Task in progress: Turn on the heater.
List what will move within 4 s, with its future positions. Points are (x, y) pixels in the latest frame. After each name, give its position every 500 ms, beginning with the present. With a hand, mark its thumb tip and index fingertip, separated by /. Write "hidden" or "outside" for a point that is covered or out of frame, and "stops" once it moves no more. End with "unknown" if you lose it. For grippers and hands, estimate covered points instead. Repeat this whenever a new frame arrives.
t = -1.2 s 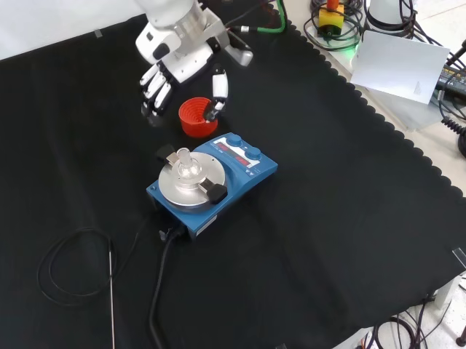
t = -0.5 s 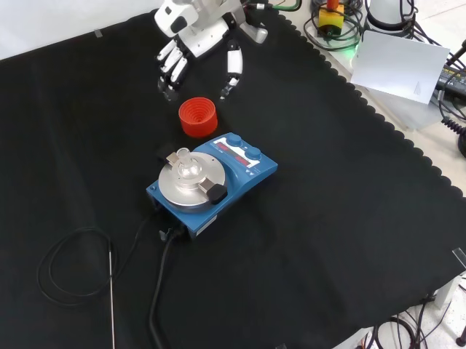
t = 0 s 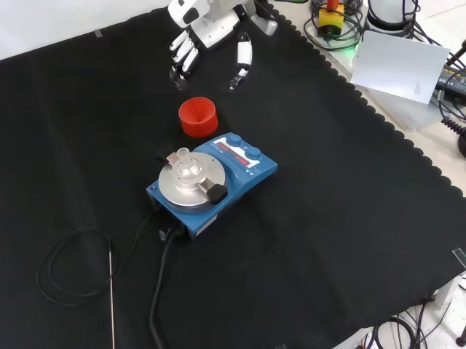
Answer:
white five-fingered robot hand: (232, 88)/(181, 87) (240, 79)/(191, 77) (247, 77)/(199, 80) (247, 76)/(206, 84) (266, 97)/(229, 116) (284, 119)/(247, 143) (284, 121)/(248, 145) (282, 122)/(246, 147) (281, 124)/(245, 148)

